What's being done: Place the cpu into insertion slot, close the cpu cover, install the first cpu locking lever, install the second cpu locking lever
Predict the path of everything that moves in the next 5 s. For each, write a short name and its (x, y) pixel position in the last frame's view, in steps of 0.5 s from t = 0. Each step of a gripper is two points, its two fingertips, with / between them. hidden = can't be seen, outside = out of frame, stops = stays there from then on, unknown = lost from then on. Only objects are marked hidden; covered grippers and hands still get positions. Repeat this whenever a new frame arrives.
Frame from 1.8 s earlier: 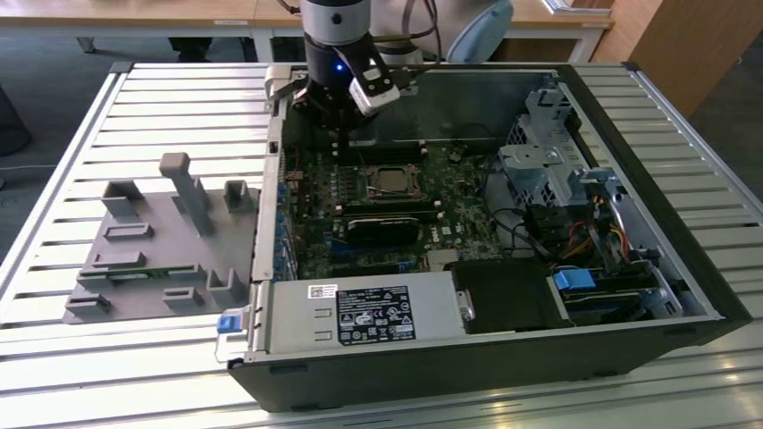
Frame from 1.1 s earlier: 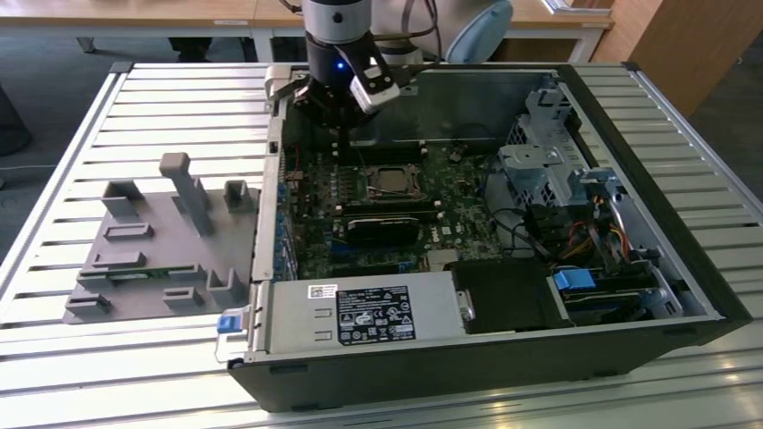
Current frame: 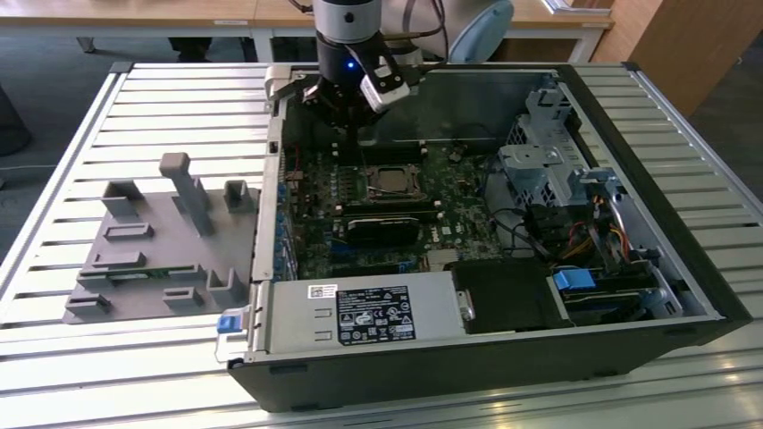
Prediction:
metal cpu locking lever: (362, 154) (373, 155) (381, 157) stops
gripper: (351, 151)/(350, 151) (361, 151)/(361, 151) (372, 151)/(372, 151) (373, 152)/(373, 152) (372, 149)/(372, 149) (373, 150)/(372, 150) (375, 152)/(375, 152) (377, 155)/(377, 155) (380, 156)/(380, 156) stops

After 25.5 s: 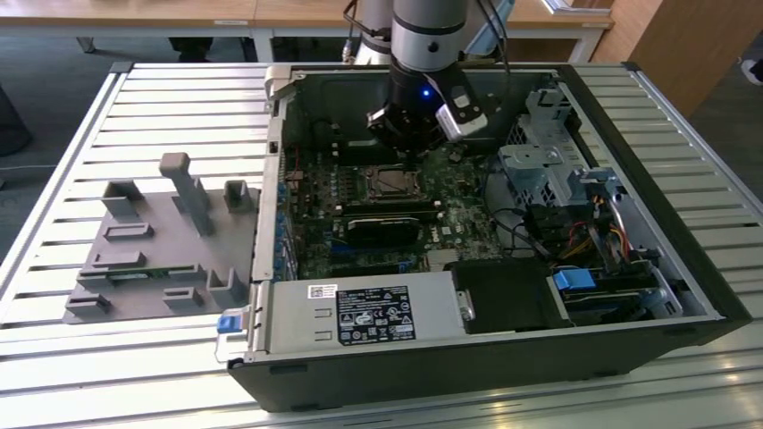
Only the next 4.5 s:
gripper: (407, 175)/(406, 175) (406, 178)/(406, 178) (406, 180)/(406, 180) (407, 183)/(407, 183) (408, 187)/(408, 187) (408, 190)/(408, 190) (408, 191)/(408, 191) (406, 192)/(406, 192) (401, 193)/(400, 193) (400, 194)/(400, 194)

